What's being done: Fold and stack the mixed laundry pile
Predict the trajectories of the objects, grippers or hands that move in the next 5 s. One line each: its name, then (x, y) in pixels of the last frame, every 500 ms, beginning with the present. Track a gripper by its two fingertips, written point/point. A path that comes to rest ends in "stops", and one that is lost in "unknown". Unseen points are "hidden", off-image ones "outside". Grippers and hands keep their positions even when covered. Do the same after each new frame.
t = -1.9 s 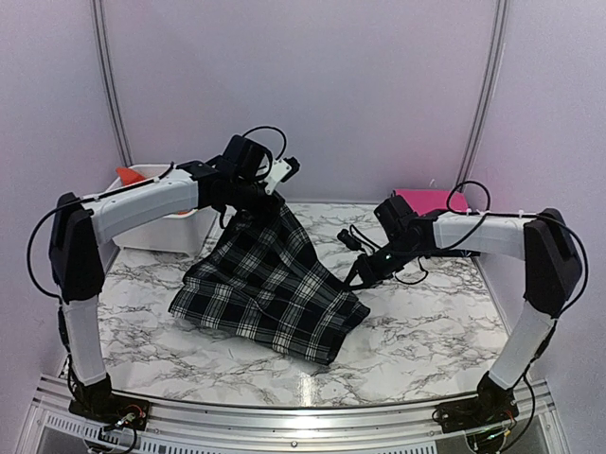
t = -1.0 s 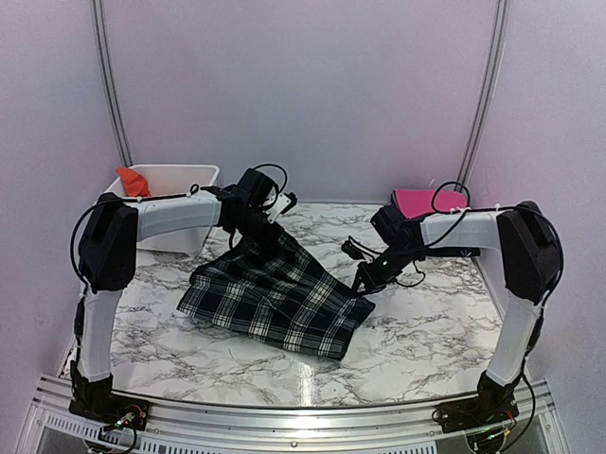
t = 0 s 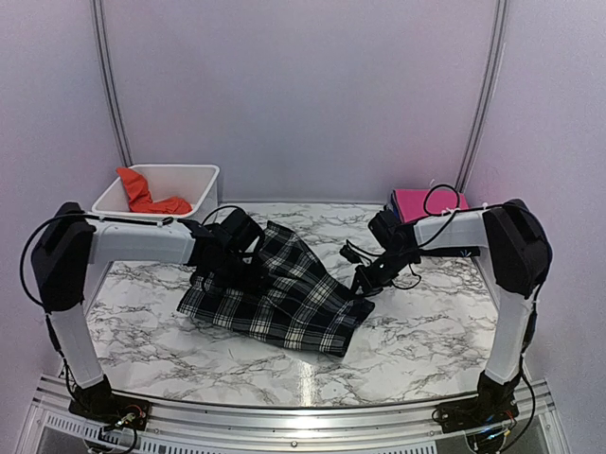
black and white plaid garment: (276, 292) (276, 284) (282, 287) (293, 288) (296, 278) (296, 278) (297, 279) (299, 281) (300, 281) (302, 283) (303, 303)
robot's left gripper: (240, 281)/(265, 287) (242, 242)/(267, 247) (238, 216)/(268, 225) (252, 274)/(278, 285) (257, 238)/(283, 256) (272, 274)/(289, 305) (286, 305)/(295, 341) (291, 318)/(297, 349) (294, 331)/(294, 331) (292, 331)/(292, 331) (291, 300)/(291, 300)
robot's right gripper: (351, 300)/(351, 300) (328, 317)/(328, 317) (338, 314)/(338, 314) (341, 332)/(343, 333) (340, 287)/(348, 292) (332, 290)/(340, 296) (334, 288)/(334, 288) (338, 308)/(338, 308) (341, 298)/(351, 301) (311, 248)/(317, 250) (295, 328)/(298, 328)

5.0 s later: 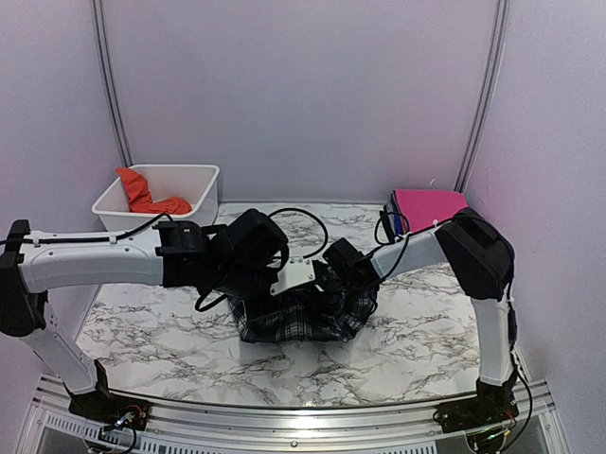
black and white plaid garment: (303, 305) (305, 320) (307, 312) (300, 320) (300, 324) (300, 324) (300, 324) (300, 323) (300, 316) (300, 306) (300, 306)
robot's left gripper: (290, 297)/(290, 297) (288, 314)/(288, 314) (302, 292)/(302, 294) (298, 278)/(299, 281) (276, 252)/(288, 275) (226, 176)/(258, 189) (247, 289)/(273, 298) (263, 296)/(278, 298) (268, 285)/(269, 285) (269, 288)/(270, 288) (258, 283)/(272, 281)
robot's right gripper: (296, 333)/(298, 333) (293, 301)/(297, 300) (303, 280)/(312, 281) (292, 303)/(296, 305) (309, 261)/(321, 266) (357, 171)/(374, 173) (334, 271)/(347, 270) (325, 294)/(332, 293) (340, 279)/(340, 279) (332, 286)/(332, 286) (331, 275)/(339, 275)

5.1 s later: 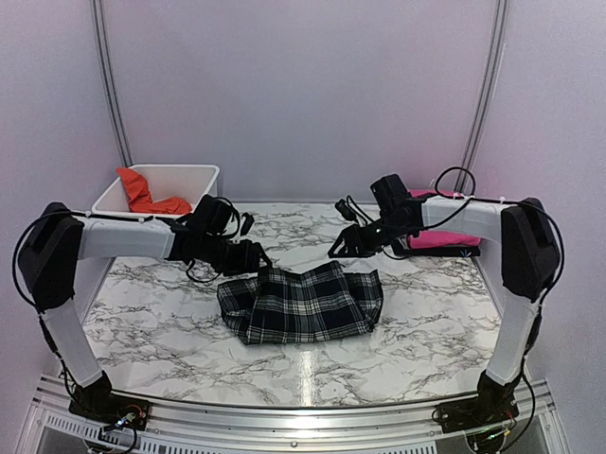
robot's left gripper: (253, 269)/(271, 266) (276, 291)/(293, 289) (262, 278)/(284, 278) (297, 266)/(321, 291) (313, 288)/(331, 320) (318, 304)/(329, 335) (335, 298)/(345, 328) (345, 317)/(347, 322) (348, 314)/(351, 320) (343, 304)/(351, 322) (246, 262)/(281, 261)
robot's right gripper: (330, 255)/(340, 255) (319, 294)/(327, 296) (323, 282)/(331, 286) (367, 263)/(378, 271) (384, 277)/(399, 288) (386, 296)/(401, 312) (383, 291)/(397, 309) (368, 292)/(381, 314) (345, 288)/(356, 309) (344, 300)/(345, 302) (346, 294)/(346, 294)

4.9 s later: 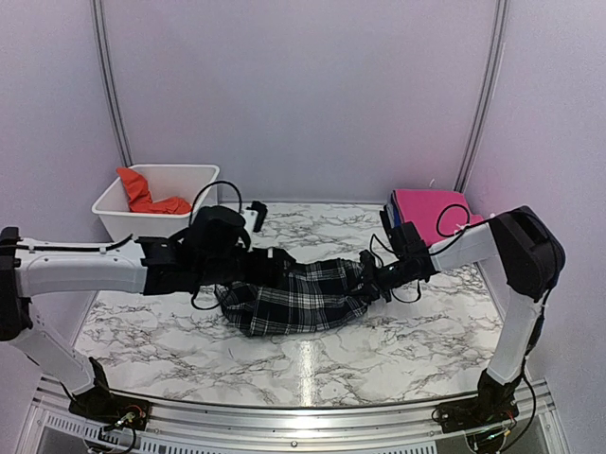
black and white plaid garment: (294, 297) (302, 293) (305, 291) (305, 291) (312, 289) (345, 250) (378, 209) (397, 189) (405, 187) (412, 197) (415, 200)
robot's left gripper: (259, 259)/(294, 264) (240, 316)/(272, 305) (235, 303)/(266, 285) (237, 327)/(264, 305) (273, 314)/(286, 303) (324, 274)/(325, 273) (363, 227)/(365, 226) (369, 225)/(370, 224) (357, 228)/(367, 216) (341, 241)/(357, 224) (330, 241)/(350, 225)
robot's right gripper: (345, 295)/(345, 295) (349, 288)/(350, 288) (352, 287)/(352, 287) (352, 287)/(352, 287) (354, 287)/(354, 287) (374, 247)/(374, 247) (403, 190)/(403, 190) (432, 183)/(432, 183) (430, 172)/(430, 172) (458, 188)/(458, 188) (460, 197)/(464, 198)

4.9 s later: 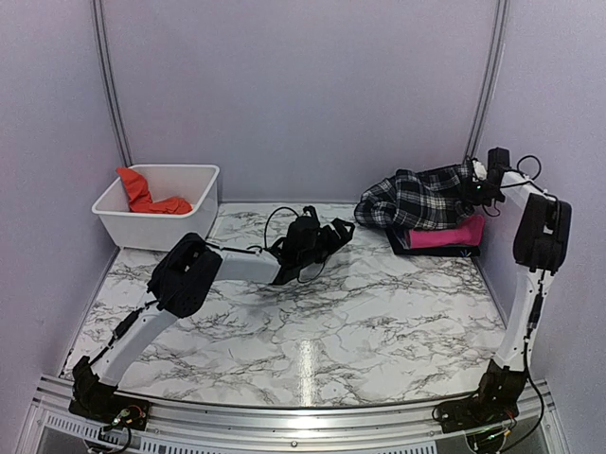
orange shirt: (151, 201) (151, 201) (151, 201) (151, 201) (152, 201) (153, 204) (152, 206) (152, 204) (171, 170) (227, 229) (296, 324)
robot's left gripper: (333, 243)/(352, 227) (317, 220)/(341, 206) (278, 193)/(309, 182) (209, 190)/(243, 177) (130, 173)/(160, 155) (121, 197)/(148, 187) (112, 201)/(134, 189) (141, 175)/(141, 175) (159, 92)/(159, 92) outside (199, 84)/(225, 61)
robot's right gripper: (461, 197)/(461, 197) (465, 189)/(484, 193) (448, 167)/(466, 170) (442, 204)/(459, 209) (454, 161)/(477, 168) (428, 180)/(455, 184) (433, 183)/(461, 186) (438, 189)/(466, 191) (432, 190)/(458, 192) (430, 185)/(455, 188) (427, 186)/(451, 189)

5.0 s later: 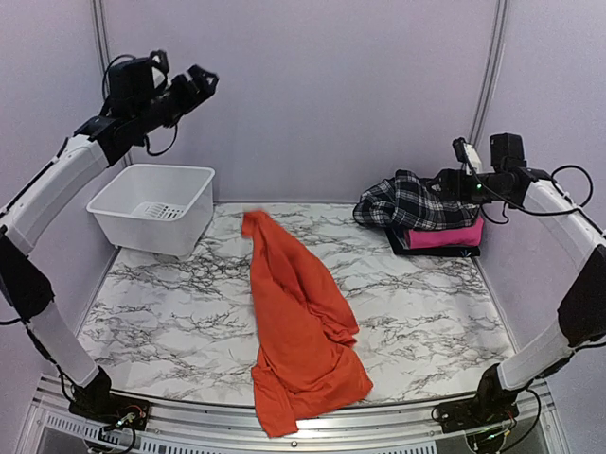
orange shirt: (301, 331) (302, 336) (303, 340) (287, 313) (266, 288) (269, 289) (285, 293) (294, 299) (300, 302) (303, 301) (295, 289)
robot's left gripper: (188, 99)/(215, 77) (207, 263)/(241, 259) (238, 345)/(266, 352) (229, 300)/(248, 302) (205, 262)/(236, 270) (230, 310)/(254, 324) (226, 321)/(229, 323) (173, 282)/(182, 282) (226, 290)/(256, 309) (264, 336)/(279, 354) (231, 242)/(231, 242)
robot's right gripper: (426, 188)/(450, 191) (369, 249)/(387, 246) (339, 303)/(358, 295) (359, 303)/(378, 293) (367, 302)/(387, 297) (310, 290)/(324, 285) (336, 312)/(341, 310) (365, 323)/(365, 323) (363, 285)/(390, 279) (358, 252)/(383, 248) (359, 247)/(380, 242)

